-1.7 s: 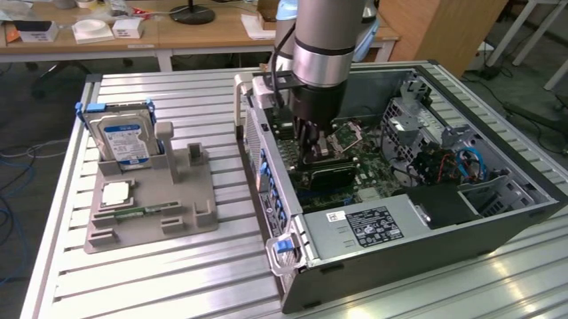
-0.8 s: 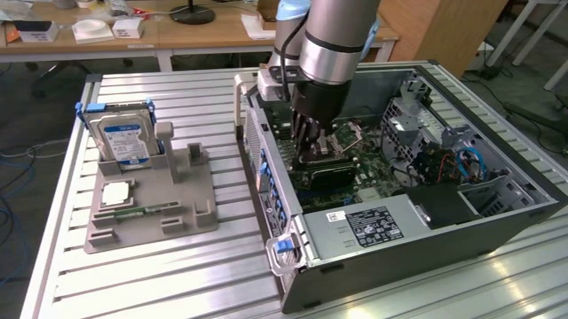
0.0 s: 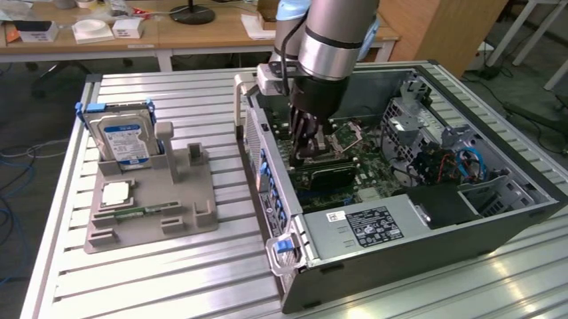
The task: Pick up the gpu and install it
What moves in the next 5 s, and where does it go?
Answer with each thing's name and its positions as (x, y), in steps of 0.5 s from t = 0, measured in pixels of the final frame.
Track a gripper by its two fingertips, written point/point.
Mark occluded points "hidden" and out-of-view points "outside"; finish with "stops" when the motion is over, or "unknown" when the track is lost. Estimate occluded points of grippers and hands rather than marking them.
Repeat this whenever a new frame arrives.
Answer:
gripper: (295, 166)/(295, 166) (294, 163)/(294, 163) (291, 163)/(292, 163) (288, 162)/(288, 162) (284, 161)/(284, 161) stops

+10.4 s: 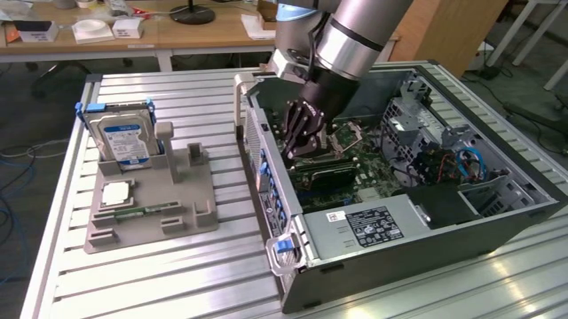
gripper: (284, 167)/(284, 167) (284, 167)/(284, 168) (283, 169)/(283, 169) (283, 168)/(283, 168) (286, 166)/(286, 166) (288, 164)/(288, 165) (289, 161)/(289, 162) (292, 162)/(292, 162) (294, 163)/(294, 163) (296, 163)/(296, 163) (303, 163)/(303, 163)

